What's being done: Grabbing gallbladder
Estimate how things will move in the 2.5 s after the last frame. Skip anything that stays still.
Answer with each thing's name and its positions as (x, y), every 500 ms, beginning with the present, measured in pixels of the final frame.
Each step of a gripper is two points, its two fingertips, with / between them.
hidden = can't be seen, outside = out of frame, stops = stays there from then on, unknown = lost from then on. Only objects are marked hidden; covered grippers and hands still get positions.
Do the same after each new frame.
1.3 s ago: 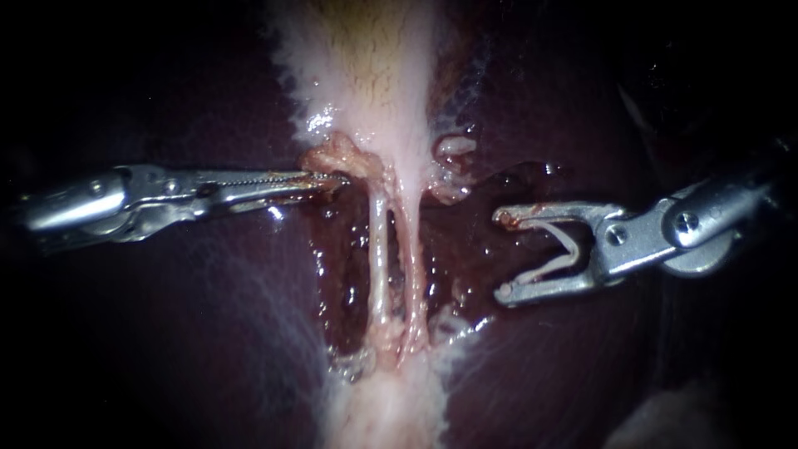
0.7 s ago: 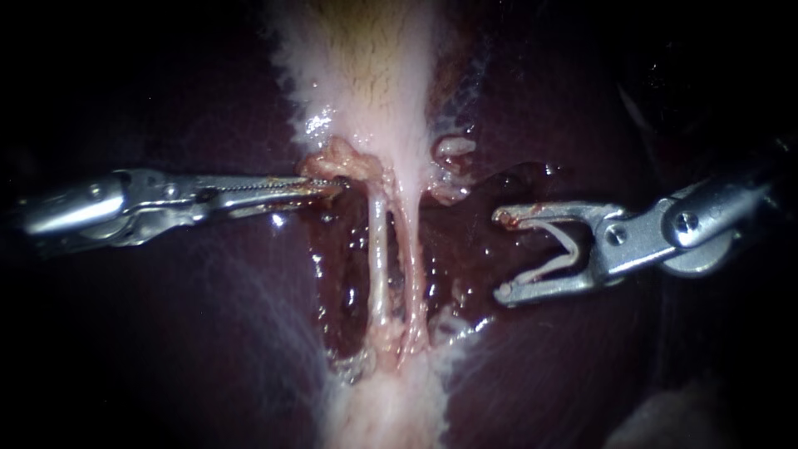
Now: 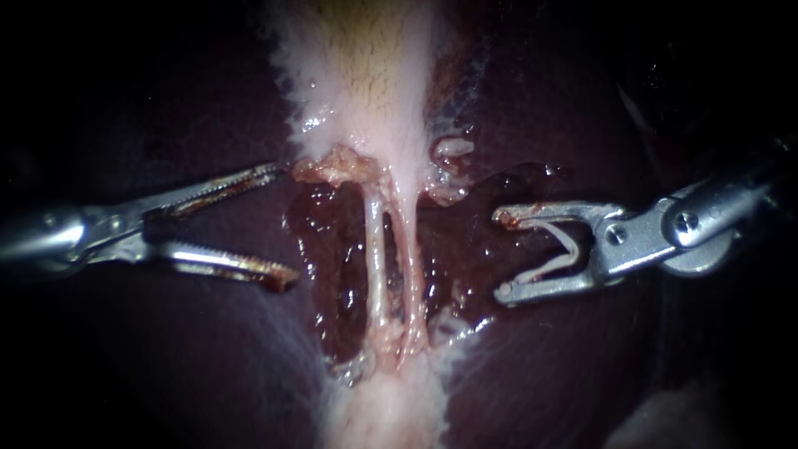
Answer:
left gripper: (287, 167)/(294, 281) (306, 157)/(310, 251) (325, 147)/(326, 221) (344, 137)/(342, 191) (326, 136)/(325, 173) (308, 135)/(309, 156)

